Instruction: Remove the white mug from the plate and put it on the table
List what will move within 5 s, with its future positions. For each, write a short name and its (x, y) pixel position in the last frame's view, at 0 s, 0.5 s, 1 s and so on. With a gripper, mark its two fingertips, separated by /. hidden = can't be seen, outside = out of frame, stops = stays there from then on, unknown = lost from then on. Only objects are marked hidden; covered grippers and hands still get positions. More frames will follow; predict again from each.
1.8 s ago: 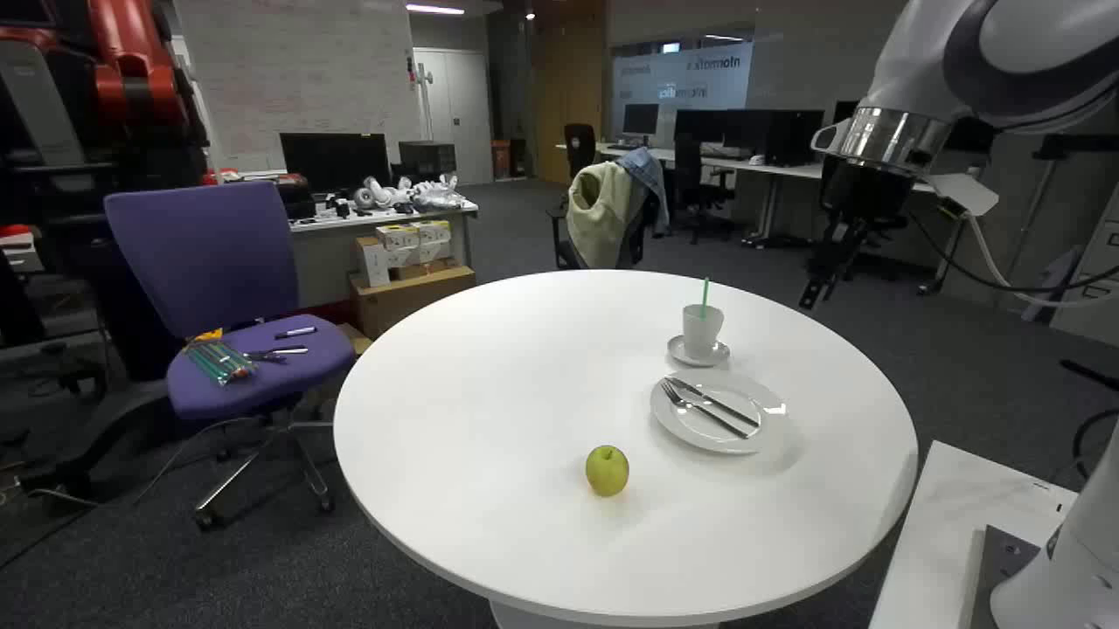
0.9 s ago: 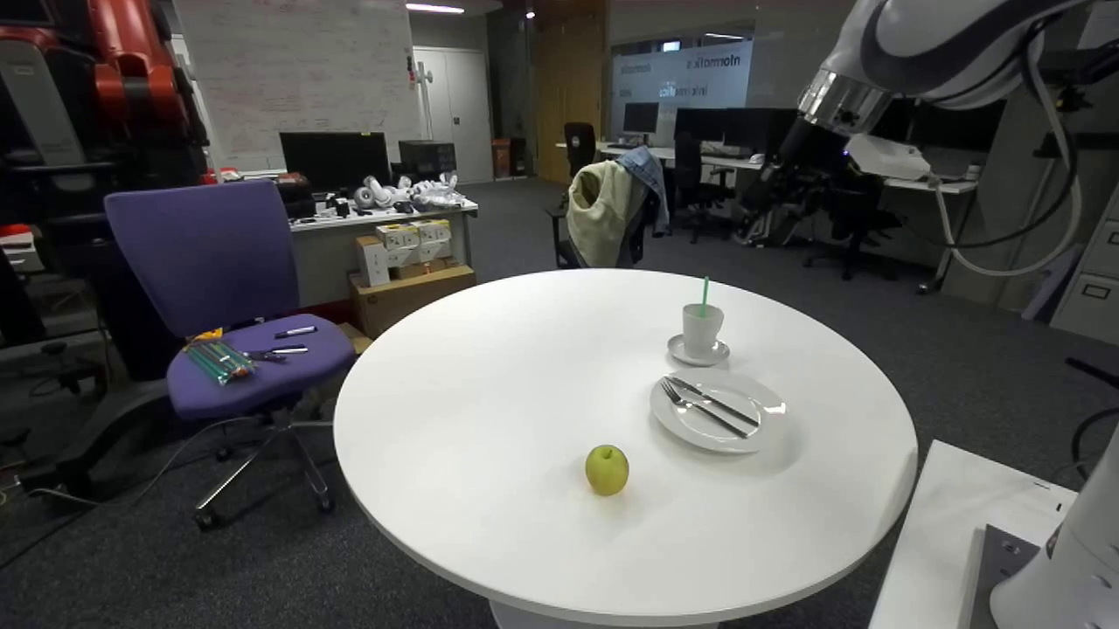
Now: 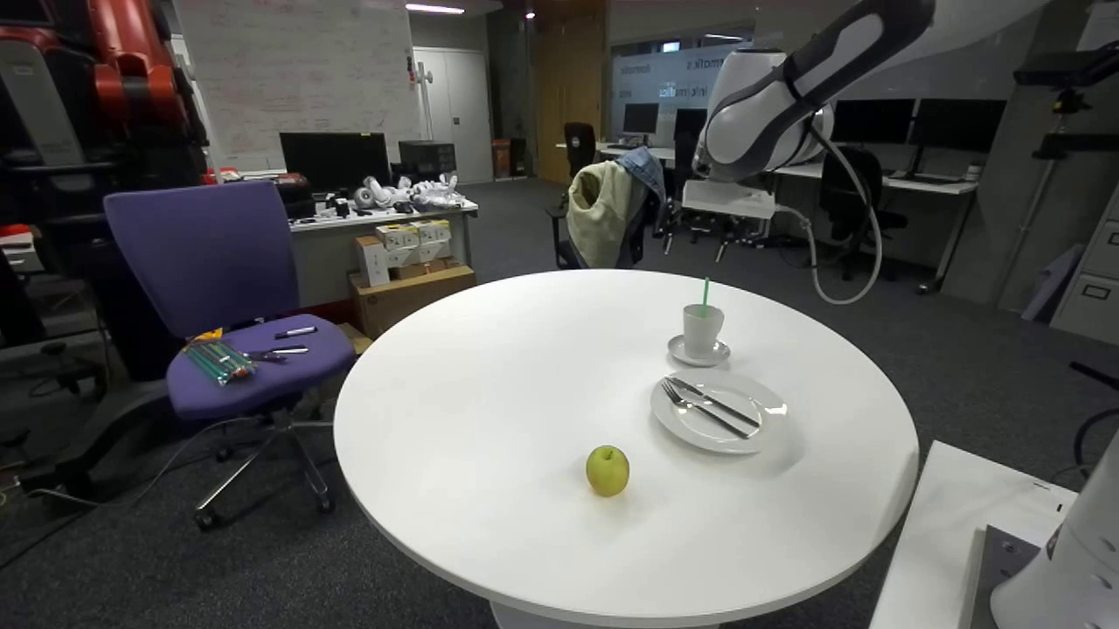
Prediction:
gripper: (713, 258)/(668, 252) (712, 260)/(667, 254) (721, 268)/(677, 257) (739, 281)/(701, 264) (724, 294)/(687, 279) (716, 304)/(680, 290) (725, 310)/(688, 298) (735, 321)/(697, 310) (742, 327)/(704, 318) (740, 327)/(703, 318) (730, 326)/(702, 321)

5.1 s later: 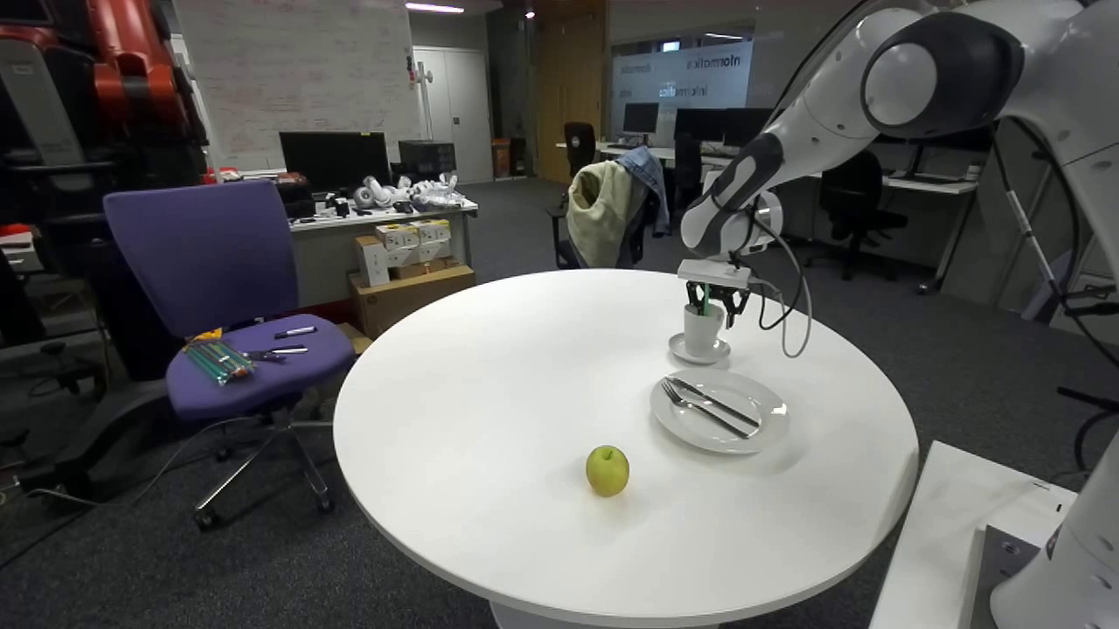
white mug: (701, 330) (700, 329) (693, 318) (696, 306) (728, 312) (757, 319) (774, 329) (768, 337) (762, 325) (759, 335) (756, 341)
green straw: (703, 313) (710, 313) (709, 302) (715, 289) (749, 293) (783, 296) (795, 308) (791, 316) (782, 308) (780, 319) (774, 325)
gripper: (728, 326)/(704, 322) (720, 324)/(715, 324) (713, 313)/(709, 312) (716, 297)/(712, 297) (750, 303)/(746, 303) (783, 308)/(779, 307) (798, 325)/(793, 324) (790, 331)/(785, 330) (784, 320)/(780, 319) (781, 327)/(777, 327) (777, 334)/(772, 333)

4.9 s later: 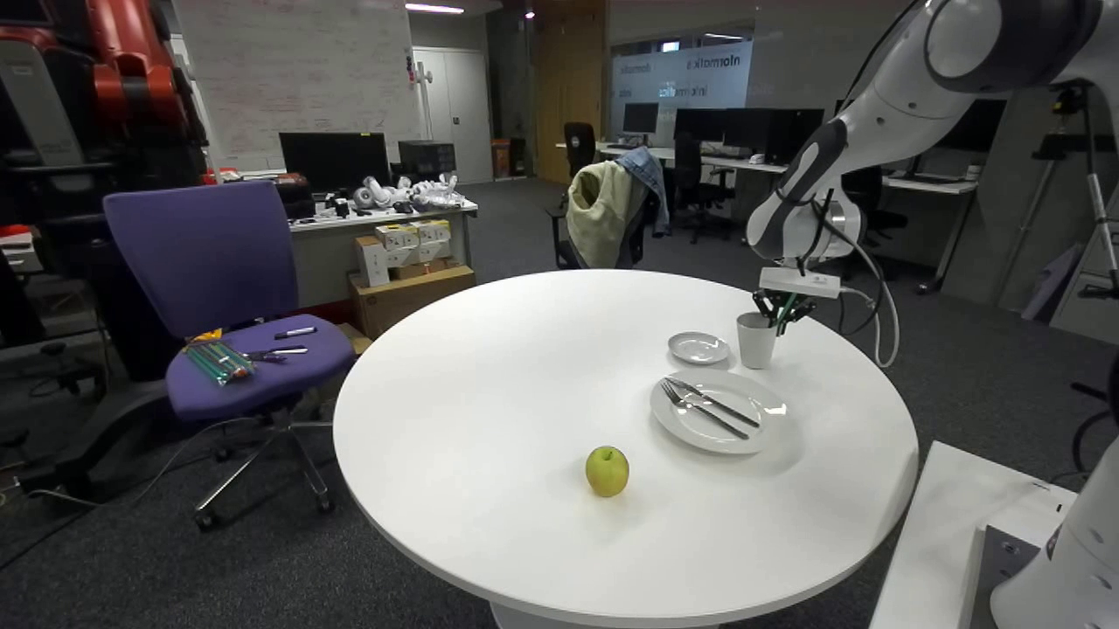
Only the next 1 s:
gripper: (778, 334)/(774, 333) (783, 332)/(758, 327) (785, 306)/(744, 298)

